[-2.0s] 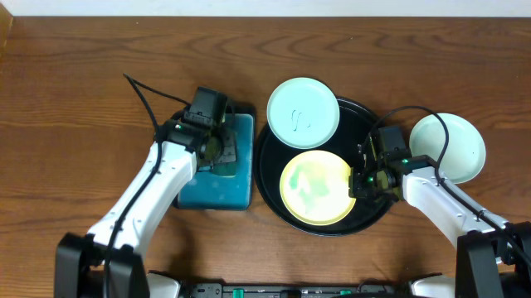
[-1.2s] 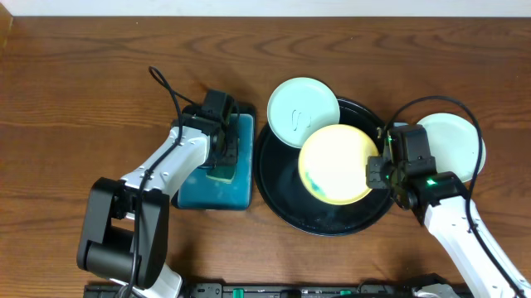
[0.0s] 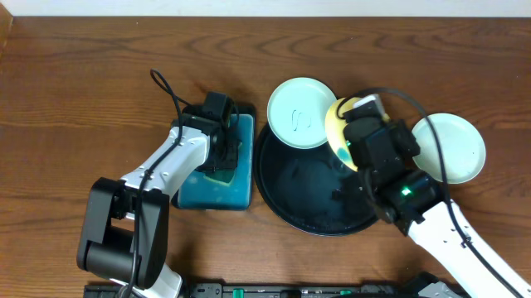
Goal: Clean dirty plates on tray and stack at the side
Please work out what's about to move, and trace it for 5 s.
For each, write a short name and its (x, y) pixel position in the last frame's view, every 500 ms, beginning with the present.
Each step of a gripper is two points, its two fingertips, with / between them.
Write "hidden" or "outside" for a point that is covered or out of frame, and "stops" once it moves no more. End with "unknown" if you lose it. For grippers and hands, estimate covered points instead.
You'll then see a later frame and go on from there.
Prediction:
yellow plate: (358, 135) (358, 137) (359, 137) (360, 137) (360, 137) (360, 137) (360, 137) (359, 127) (370, 111) (404, 121) (427, 134)
robot's right gripper: (389, 122)/(389, 122) (380, 119)/(380, 119) (382, 119)/(382, 119) (382, 119)/(382, 119) (382, 119)/(382, 119) (382, 119)/(382, 119) (382, 119)/(382, 119) (384, 106)/(384, 106) (394, 101)/(394, 101) (444, 126)/(444, 126) (470, 159)/(470, 159)

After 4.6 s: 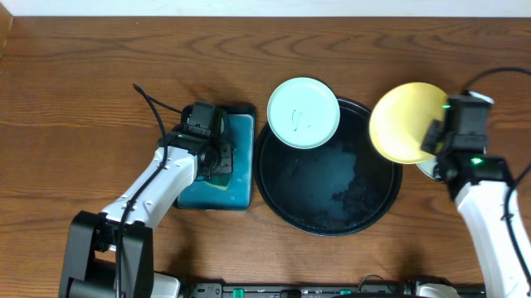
yellow plate: (411, 123) (431, 136) (448, 147) stops
pale green plate: (303, 113) (303, 113) (303, 113) (303, 113) (303, 113) (303, 119) (304, 128) (309, 147) (311, 154) stops
green and yellow sponge: (218, 166) (218, 166) (218, 167) (219, 167) (220, 168) (220, 168) (220, 169) (220, 169) (220, 169) (216, 161) (210, 147)
robot's left gripper: (218, 163)/(220, 163) (218, 163)/(220, 163) (218, 163)/(220, 163) (214, 163)/(223, 163) (213, 165)/(225, 164) (214, 171)/(225, 170) (219, 171)/(221, 170) (219, 170)/(221, 170) (219, 170)/(221, 170) (218, 170)/(220, 170) (205, 148)/(207, 148)
robot's right gripper: (453, 133)/(453, 133) (470, 164)/(470, 164) (463, 146)/(473, 160) (385, 123)/(401, 128) (346, 111)/(365, 111) (331, 117)/(344, 117) (338, 129)/(338, 129) (345, 154)/(345, 154) stops

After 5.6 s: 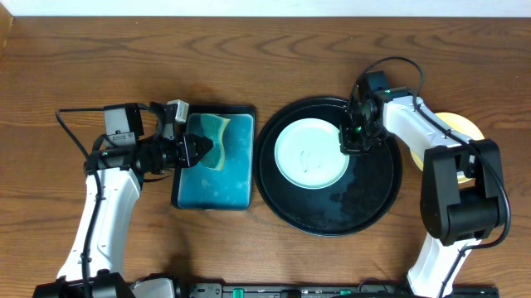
pale green plate: (312, 154) (312, 154) (312, 154) (312, 154) (312, 154) (312, 154) (307, 157) (302, 159) (296, 163) stops
green and yellow sponge: (213, 142) (213, 142) (213, 142) (213, 142) (213, 142) (213, 142) (219, 144) (226, 147) (260, 145) (288, 153) (288, 164)
robot's left gripper: (209, 143)/(210, 143) (209, 143)/(210, 143) (209, 143)/(210, 143) (209, 143)/(210, 143) (209, 144)/(210, 143) (209, 143)/(210, 143) (198, 149)/(200, 148) (208, 167)/(210, 167) (260, 143)/(262, 143) (299, 161)/(301, 161) (283, 168)/(285, 168)
robot's right gripper: (346, 152)/(346, 152) (346, 152)/(346, 152) (346, 152)/(346, 152) (346, 152)/(346, 152) (346, 152)/(346, 152) (346, 152)/(346, 152) (346, 152)/(346, 152) (342, 155)/(342, 155) (328, 161)/(328, 161) stops

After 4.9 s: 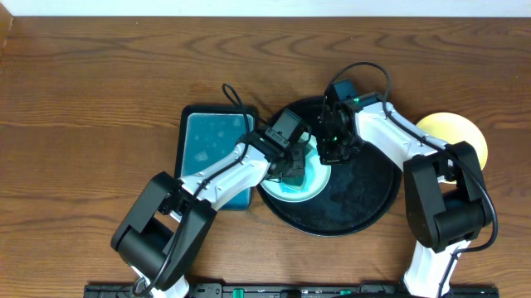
green and yellow sponge: (295, 166) (280, 156) (288, 150) (295, 163) (268, 154) (276, 154) (285, 154) (284, 154) (259, 151) (225, 157) (221, 160)
robot's left gripper: (290, 168)/(292, 168) (272, 156)/(274, 156) (293, 153)/(295, 152) (292, 168)/(294, 167) (265, 158)/(267, 158) (277, 133)/(279, 133) (297, 146)/(299, 145) (281, 163)/(283, 162) (250, 153)/(252, 153) (219, 156)/(221, 156) (217, 159)/(219, 158)

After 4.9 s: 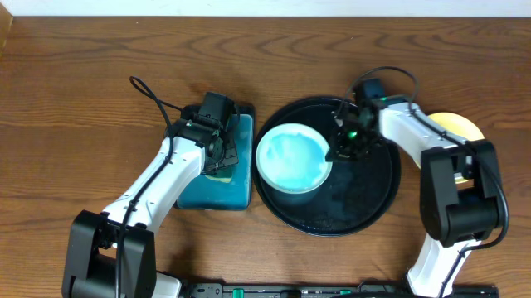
pale green plate: (294, 158) (308, 153) (348, 134) (353, 131) (350, 113) (353, 107) (353, 105) (354, 104) (354, 105) (405, 117) (449, 142)
robot's left gripper: (217, 159)/(219, 158) (216, 157)/(218, 157) (218, 160)/(220, 159) (208, 158)/(210, 157) (208, 158)/(210, 157) (208, 158)/(210, 157) (215, 158)/(217, 158) (202, 150)/(222, 148) (185, 154)/(210, 151) stops
robot's right gripper: (328, 158)/(328, 158) (343, 155)/(343, 155) (387, 131)/(387, 131) (389, 123)/(389, 123) (376, 108)/(376, 108) (376, 102)/(376, 102) (376, 101)/(376, 101) (376, 100)/(376, 100) (376, 100)/(376, 100) (439, 126)/(439, 126) (483, 166)/(484, 167)

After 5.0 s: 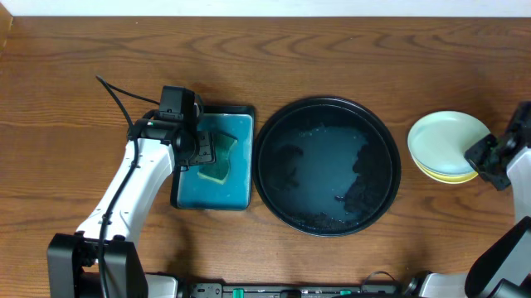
robot's left gripper: (185, 155)/(210, 152) (184, 155)/(211, 150) (173, 174)/(205, 166) (165, 183)/(197, 175) (155, 192)/(189, 185) stops
robot's right gripper: (483, 166)/(484, 167) (420, 121)/(446, 142) (368, 153)/(405, 160) (378, 146)/(422, 146) (388, 175)/(434, 177) (392, 185)/(440, 186) (399, 177)/(449, 177) (393, 160)/(444, 154) (374, 172)/(419, 163) (371, 176)/(416, 166) (371, 176)/(416, 167)

